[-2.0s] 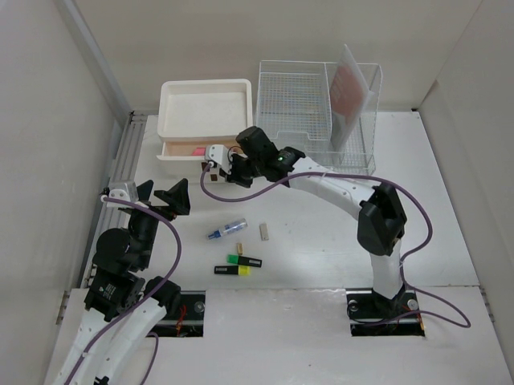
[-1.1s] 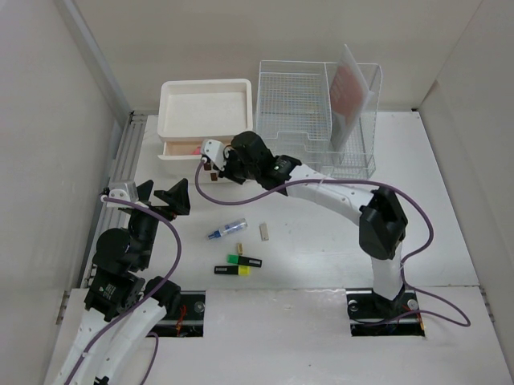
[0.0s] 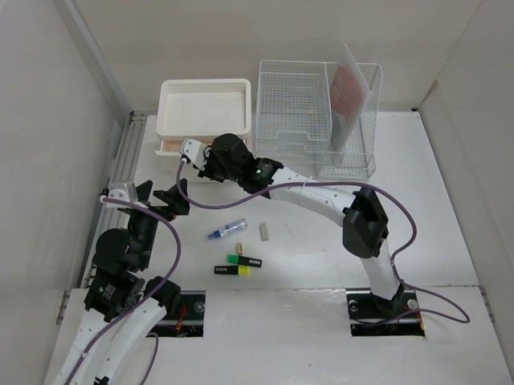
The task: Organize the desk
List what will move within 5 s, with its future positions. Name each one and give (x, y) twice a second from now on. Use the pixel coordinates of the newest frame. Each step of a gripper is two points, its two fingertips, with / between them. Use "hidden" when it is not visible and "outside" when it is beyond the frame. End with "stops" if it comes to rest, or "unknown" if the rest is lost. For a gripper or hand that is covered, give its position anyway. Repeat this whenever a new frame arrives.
robot's right gripper: (204, 164)/(204, 164) (205, 160)/(205, 160) (208, 158)/(208, 158) (206, 155)/(206, 155) (210, 153)/(210, 153) (208, 152)/(208, 152) (208, 149)/(208, 149) (216, 149)/(216, 149) (218, 148)/(218, 148) (219, 148)/(219, 148) (230, 159)/(248, 129)

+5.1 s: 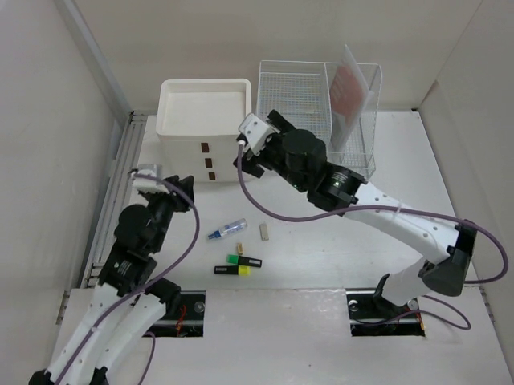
robot's left gripper: (180, 175)/(191, 176) (203, 177)/(218, 177) (198, 170)/(213, 167) (193, 187)/(206, 183) (194, 180)/(206, 177) (199, 168)/(211, 166) (200, 164)/(212, 162) (201, 162)/(211, 161) (206, 162)/(210, 162) (206, 163)/(208, 163) (206, 167)/(207, 167)
robot's right gripper: (244, 149)/(265, 121) (291, 137)/(307, 123) (287, 154)/(299, 139) (285, 156)/(296, 142) stops

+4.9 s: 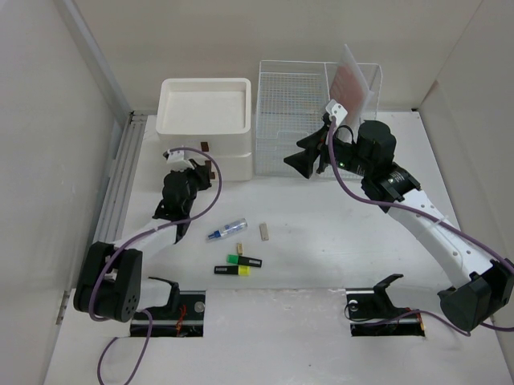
white middle drawer: (208, 160) (208, 165) (207, 170) stops
clear bottle with blue cap: (229, 229) (229, 229) (229, 229) (229, 229) (229, 229) (229, 229) (229, 229) (229, 229) (228, 228) (228, 228) (214, 199)
robot's left gripper: (206, 166)/(207, 165) (205, 176)/(206, 176) (204, 187)/(204, 187) (198, 195)/(209, 192) (195, 197)/(214, 192) (187, 185)/(207, 181) (149, 191)/(178, 188) (143, 196)/(172, 194) stops
robot's right gripper: (284, 158)/(295, 143) (284, 158)/(295, 143) (284, 158)/(295, 143) (284, 157)/(295, 143) (280, 169)/(290, 148) (256, 221)/(253, 198) (238, 230)/(236, 216) (236, 235)/(234, 222) (238, 237)/(236, 224) (238, 233)/(237, 225) (222, 202)/(222, 192)

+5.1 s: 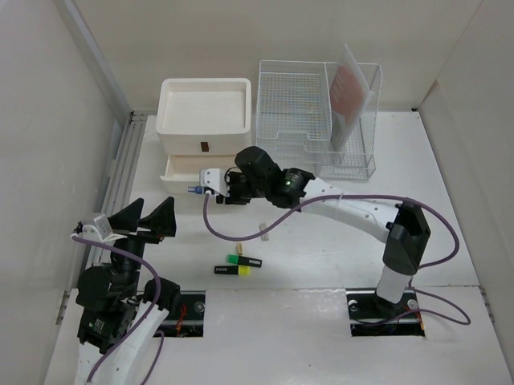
white middle drawer: (206, 172) (206, 172) (206, 172) (206, 172) (206, 172) (206, 172) (206, 172) (207, 169) (207, 165) (207, 163) (207, 161)
clear bottle with blue cap: (210, 190) (214, 164) hidden hidden (216, 160) (215, 166) (215, 171) hidden hidden hidden hidden
robot's right gripper: (222, 196)/(222, 186) (223, 171)/(225, 162) (222, 169)/(226, 156) (217, 170)/(217, 170) (216, 220)/(216, 220) (211, 196)/(211, 196) (211, 190)/(211, 190) (212, 182)/(212, 182) (212, 176)/(212, 176) (211, 172)/(211, 172) (211, 167)/(211, 167)

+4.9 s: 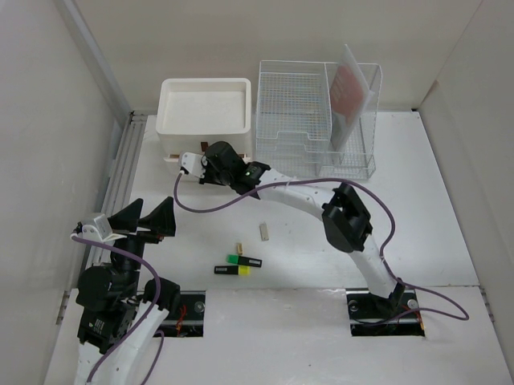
robot's left gripper: (140, 198)/(170, 196) (140, 198)/(170, 196) (140, 198)/(170, 196) (140, 198)/(170, 196) (172, 188)/(196, 184) (198, 205)/(210, 199) (200, 199)/(211, 191) (203, 182)/(215, 178) (204, 187)/(216, 183) (208, 183)/(219, 178) (203, 190)/(212, 185)
robot's right gripper: (212, 168)/(212, 168) (212, 165)/(212, 165) (215, 161)/(215, 161) (221, 186)/(221, 185) (245, 164)/(260, 132) (297, 138)/(318, 117) (295, 146)/(313, 124) stops

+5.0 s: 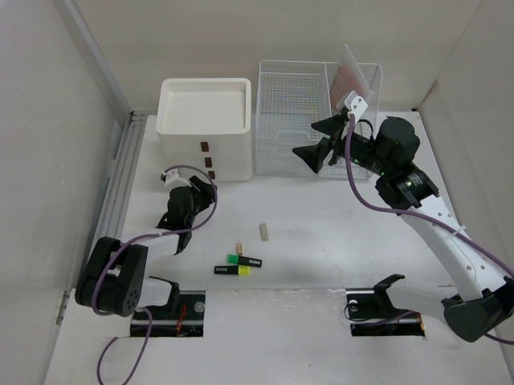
robot's left gripper: (205, 191)/(214, 185) (205, 186)/(213, 181) (210, 187)/(217, 182) (209, 178)/(216, 172) (208, 178)/(215, 172) (207, 178)/(214, 172) (209, 177)/(215, 173) (211, 176)/(214, 173) (212, 175)/(213, 174) (212, 175)/(213, 174) (210, 182)/(211, 181)

